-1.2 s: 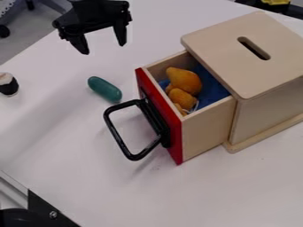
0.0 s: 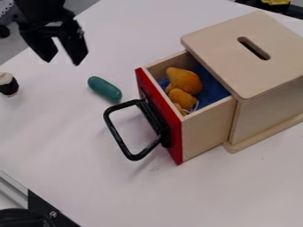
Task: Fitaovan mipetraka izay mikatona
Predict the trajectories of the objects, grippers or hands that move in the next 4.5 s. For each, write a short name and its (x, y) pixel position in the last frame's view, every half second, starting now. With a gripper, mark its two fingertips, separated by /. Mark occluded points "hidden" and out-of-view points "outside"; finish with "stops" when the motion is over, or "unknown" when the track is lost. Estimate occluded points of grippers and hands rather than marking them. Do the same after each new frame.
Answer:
wooden drawer with red front: (186, 107) (186, 107) (186, 107) (186, 107) (193, 104) (203, 100) (216, 94) (229, 88) (238, 85) (238, 85)
black robot gripper: (48, 61)/(77, 64) (74, 84)/(97, 102) (96, 100)/(116, 121) (118, 110)/(136, 133) (134, 107)/(152, 131) (148, 102)/(167, 125) (163, 96)/(184, 119) (179, 90)/(202, 112) (187, 80)/(211, 101) (185, 67)/(209, 88)

